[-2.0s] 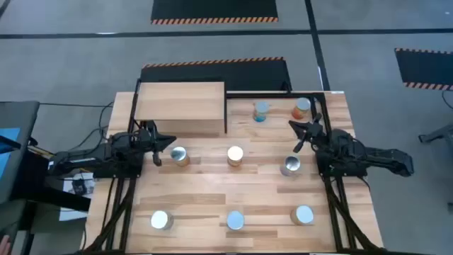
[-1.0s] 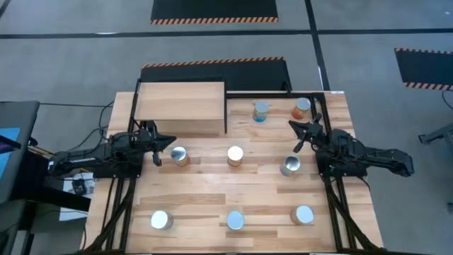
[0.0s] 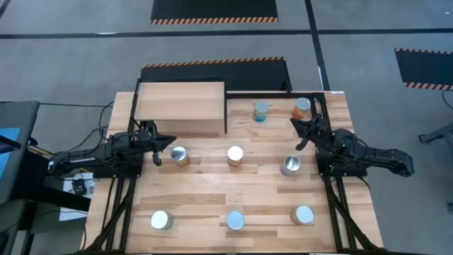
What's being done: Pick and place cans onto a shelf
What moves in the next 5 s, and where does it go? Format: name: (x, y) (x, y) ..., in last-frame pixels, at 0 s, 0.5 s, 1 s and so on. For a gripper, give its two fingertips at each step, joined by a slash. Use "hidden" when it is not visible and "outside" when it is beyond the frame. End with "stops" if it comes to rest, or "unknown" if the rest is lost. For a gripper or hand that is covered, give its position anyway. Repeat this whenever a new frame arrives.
orange-labelled can: (235, 156) (235, 156) (235, 156) (235, 156) (235, 156) (234, 155) (227, 139) (218, 113) (208, 86) (209, 81) (213, 81)
robot's right gripper: (291, 119)/(292, 118) (288, 118)/(288, 118) (264, 131)/(264, 131) (242, 161)/(242, 160) (238, 164)/(238, 158) (234, 161)/(234, 157) (229, 159)/(229, 159) (211, 107)/(211, 107) (211, 83)/(211, 83) (212, 80)/(212, 80) (214, 83)/(214, 83)

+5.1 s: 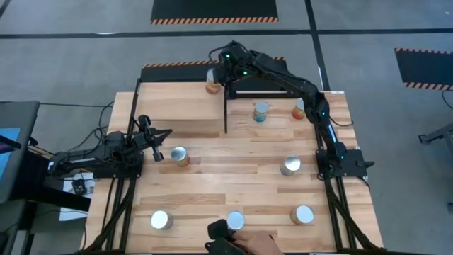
orange-labelled can: (180, 157) (180, 157) (180, 157) (180, 157) (180, 157) (180, 157) (180, 157) (180, 157) (183, 150) (187, 140) (189, 121)
robot's left gripper: (172, 130)/(173, 131) (172, 130)/(173, 131) (172, 130)/(172, 131) (173, 131)/(173, 131) (174, 136)/(174, 136) (180, 132)/(180, 132) (180, 153)/(180, 153) (181, 158)/(182, 164) (181, 156)/(181, 160) (182, 155)/(182, 155) (183, 120)/(183, 120)
robot's right gripper: (215, 83)/(215, 83) (215, 85)/(214, 81) (215, 84)/(215, 84) (202, 107)/(202, 107) (225, 104)/(225, 104) (252, 102)/(252, 102) (259, 101)/(259, 101) stops

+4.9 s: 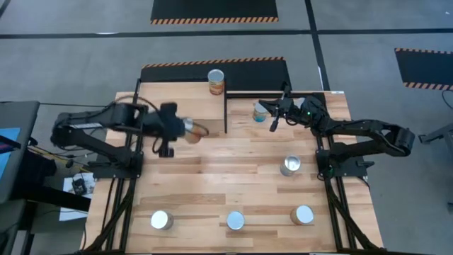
orange-labelled can: (190, 131) (190, 94) (195, 83) stops
robot's left gripper: (184, 131)/(184, 131) (185, 94)/(185, 94) (194, 86)/(194, 86) (193, 85)/(193, 85) (194, 83)/(194, 84) (187, 79)/(187, 81) (190, 107)/(190, 107) (197, 124)/(197, 125) stops
robot's right gripper: (259, 101)/(259, 101) (258, 102)/(258, 102) (258, 102)/(258, 102) (258, 102)/(258, 102) (258, 102)/(258, 102) (258, 102)/(258, 102) (258, 103)/(258, 102) (255, 106)/(256, 106) (260, 109)/(262, 105) (259, 112)/(262, 107) (259, 111)/(259, 111)

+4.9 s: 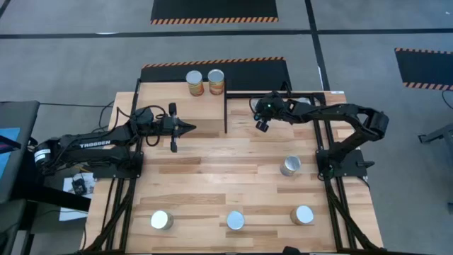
blue-labelled can: (260, 111) (251, 139) (219, 160) (210, 156) (207, 156) stops
robot's left gripper: (196, 127)/(196, 127) (196, 127)/(196, 127) (196, 128)/(196, 128) (196, 128)/(196, 128) (196, 128)/(196, 128) (196, 128)/(196, 128) (196, 129)/(196, 129) (197, 140)/(197, 140) (191, 145)/(191, 146) (197, 152)/(196, 157) (202, 155)/(201, 160)
robot's right gripper: (259, 111)/(259, 110) (249, 141)/(249, 141) (221, 164)/(221, 164) (209, 159)/(209, 159) (210, 162)/(208, 159) (213, 158)/(211, 153) (227, 151)/(227, 151) (240, 139)/(240, 139) (246, 136)/(246, 136) stops

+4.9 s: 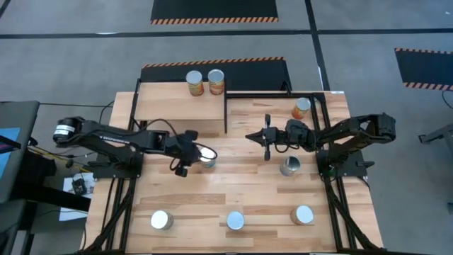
blue-labelled can: (207, 157) (205, 155) (197, 145) (171, 106) (169, 92) (173, 86) stops
robot's left gripper: (202, 155)/(200, 160) (202, 160)/(202, 160) (194, 149)/(194, 149) (169, 112)/(169, 112) (169, 95)/(169, 95) (172, 90)/(172, 90) (172, 89)/(172, 89) (172, 86)/(172, 86) stops

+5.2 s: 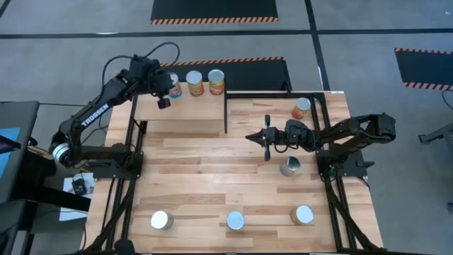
silver can: (290, 166) (290, 166) (290, 166) hidden hidden (278, 161) (227, 161) (211, 161) (205, 161) stops
robot's left gripper: (174, 82)/(175, 86) (186, 114)/(186, 116) (196, 136)/(196, 136) (198, 139)/(198, 139) (198, 139)/(198, 139) (198, 135)/(198, 135) (198, 136)/(198, 136) (198, 137)/(198, 137) (198, 137)/(198, 137) (198, 139)/(198, 139) (197, 148)/(197, 148)
robot's right gripper: (246, 137)/(246, 137) (245, 139)/(246, 138) (248, 153)/(248, 152) (274, 170)/(275, 163) (285, 171)/(289, 165) (276, 165)/(276, 164) (231, 165)/(231, 165) (210, 162)/(210, 162) (211, 164)/(209, 162) (221, 159)/(219, 156) (235, 150)/(235, 150)

